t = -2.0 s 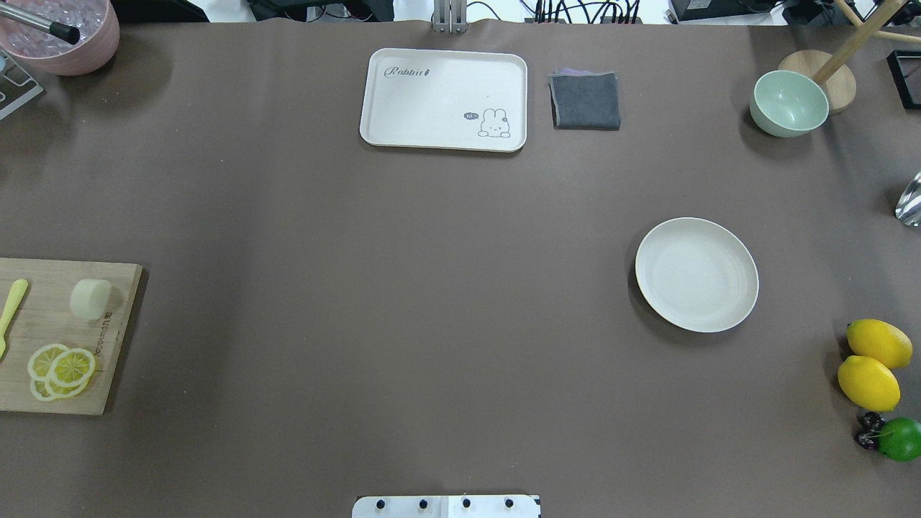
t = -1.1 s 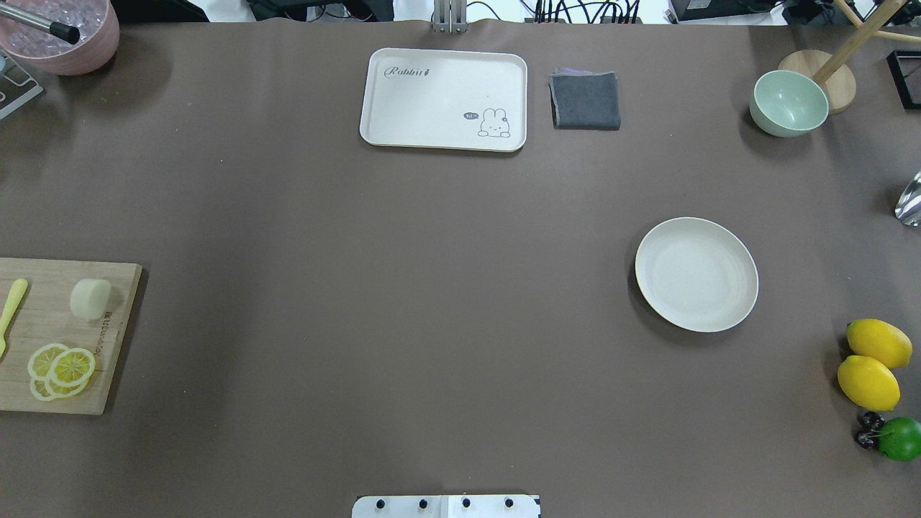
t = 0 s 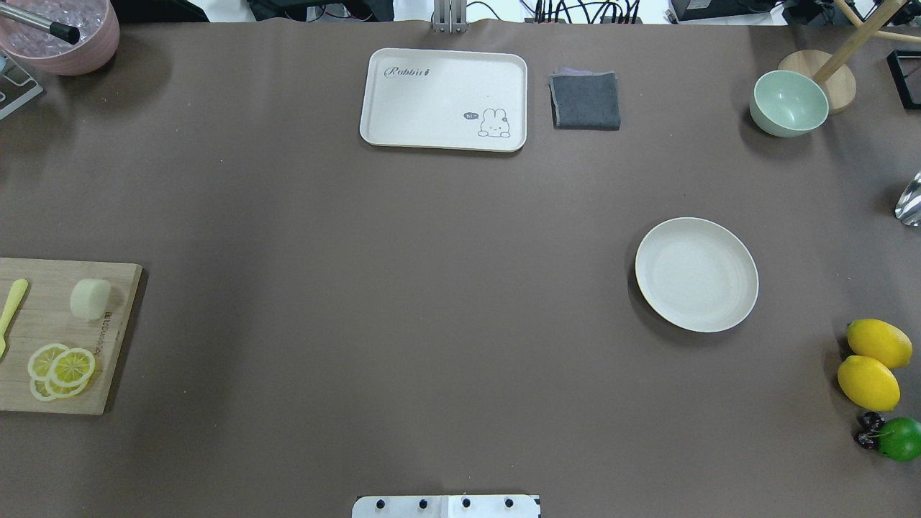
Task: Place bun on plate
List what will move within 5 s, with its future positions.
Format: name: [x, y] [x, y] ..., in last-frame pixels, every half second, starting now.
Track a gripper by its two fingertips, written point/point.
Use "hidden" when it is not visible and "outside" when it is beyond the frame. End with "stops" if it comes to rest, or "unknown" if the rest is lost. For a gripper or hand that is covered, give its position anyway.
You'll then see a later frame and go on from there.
round white plate: [696, 275] [696, 275] [696, 275] [696, 275] [696, 275] [696, 275] [696, 275] [696, 275] [694, 272] [679, 261] [633, 240]
robot's right gripper: outside outside outside outside [878, 227]/outside [784, 240]/[830, 243] [741, 253]/[785, 256] [729, 262]/[767, 264] [737, 268]/[748, 268] [728, 262]/[732, 263] [687, 239]/[690, 239]

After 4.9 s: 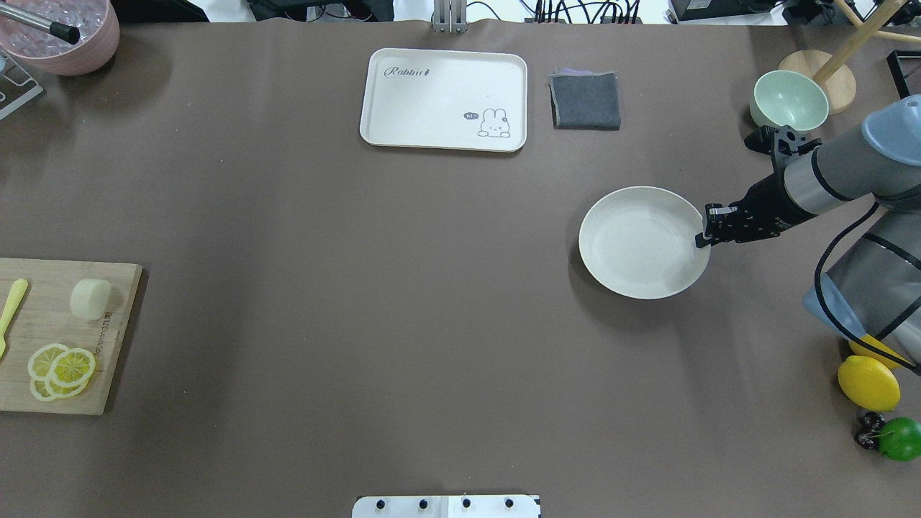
round white plate: [645, 242] [576, 236] [507, 265] [471, 282] [463, 286] stops
pale white bun: [91, 299] [91, 299] [91, 299] [91, 299] [91, 299] [91, 299] [91, 299] [103, 291] [203, 267] [319, 271] [420, 276]
robot's left gripper: outside outside/[6, 241] [36, 266]/[90, 266] [72, 285]/[122, 285] [84, 291]/[120, 291] [79, 295]/[110, 295] [90, 297]/[97, 297] [111, 287]/[115, 287] [201, 239]/[206, 238] [338, 247]/[343, 246] [423, 272]/[428, 271]
robot's right gripper: [696, 243]/[699, 244] [630, 241]/[632, 242] [556, 271]/[559, 272] [526, 289]/[529, 290] [518, 293]/[521, 294] [516, 292]/[519, 292] [510, 290]/[522, 294] [493, 273]/[534, 287] [535, 234]/[581, 252] [617, 212]/[662, 223] [684, 208]/[728, 215]

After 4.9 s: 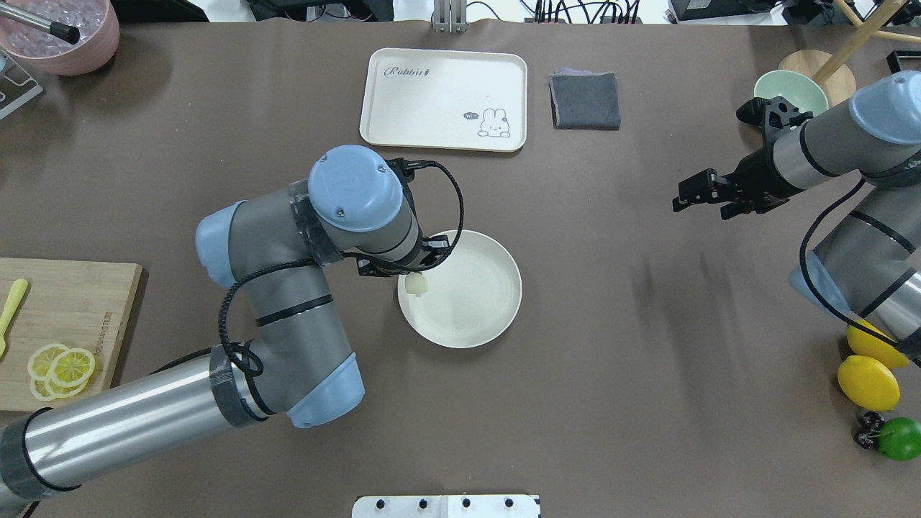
pale white bun: [416, 275] [441, 283] [462, 287] stops
robot's left gripper: [413, 269]/[417, 268] [447, 282]/[454, 280] [443, 287]/[466, 282] [431, 284]/[480, 272] [379, 247]/[435, 236] [179, 165]/[242, 171] outside outside outside stops
robot's right gripper: [675, 208]/[719, 215] [723, 212]/[768, 215] [748, 208]/[793, 210] [758, 198]/[803, 202] [780, 181]/[825, 185] [864, 156]/[914, 149] [903, 143]/outside [902, 151]/outside [907, 157]/outside stops

